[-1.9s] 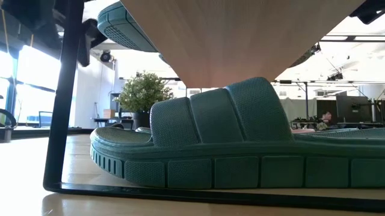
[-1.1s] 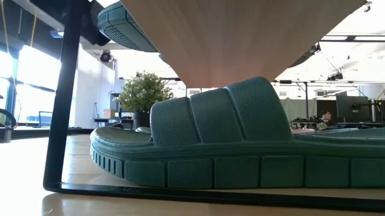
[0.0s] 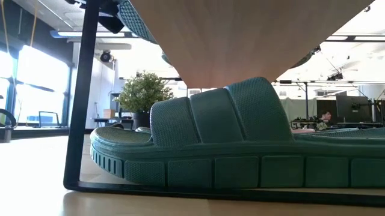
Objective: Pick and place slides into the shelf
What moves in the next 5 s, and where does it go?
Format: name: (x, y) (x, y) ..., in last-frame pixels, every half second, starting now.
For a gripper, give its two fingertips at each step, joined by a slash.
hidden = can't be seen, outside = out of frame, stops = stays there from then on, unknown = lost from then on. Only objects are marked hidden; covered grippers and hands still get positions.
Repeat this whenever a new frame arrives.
green slide sandal: (224, 16) (229, 21) (234, 23) (239, 26) (236, 28) stops
robot's left gripper: (119, 13)/(115, 9) (130, 28)/(126, 25) (148, 14)/(145, 11) (148, 32)/(146, 30) (143, 34)/(141, 31) (131, 39)/(128, 37) (126, 44)/(123, 41) (127, 43)/(124, 40) (127, 43)/(124, 40) (129, 45)/(126, 42) (130, 18)/(127, 15)
robot's right gripper: (308, 27)/(308, 27) (326, 21)/(326, 21) (338, 27)/(338, 27) (334, 33)/(334, 33) (338, 38)/(338, 38) (344, 44)/(344, 44) (334, 51)/(334, 51) (315, 59)/(315, 59) (305, 61)/(305, 61) (313, 68)/(313, 68) (328, 47)/(328, 47)

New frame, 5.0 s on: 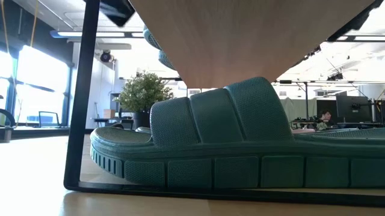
robot's left gripper: (130, 18)/(127, 15) outside outside outside outside outside outside outside outside (96, 5)/(96, 5) (108, 44)/(108, 44)
robot's right gripper: (328, 47)/(328, 47) (376, 11)/(376, 11) outside outside outside outside outside outside outside outside outside

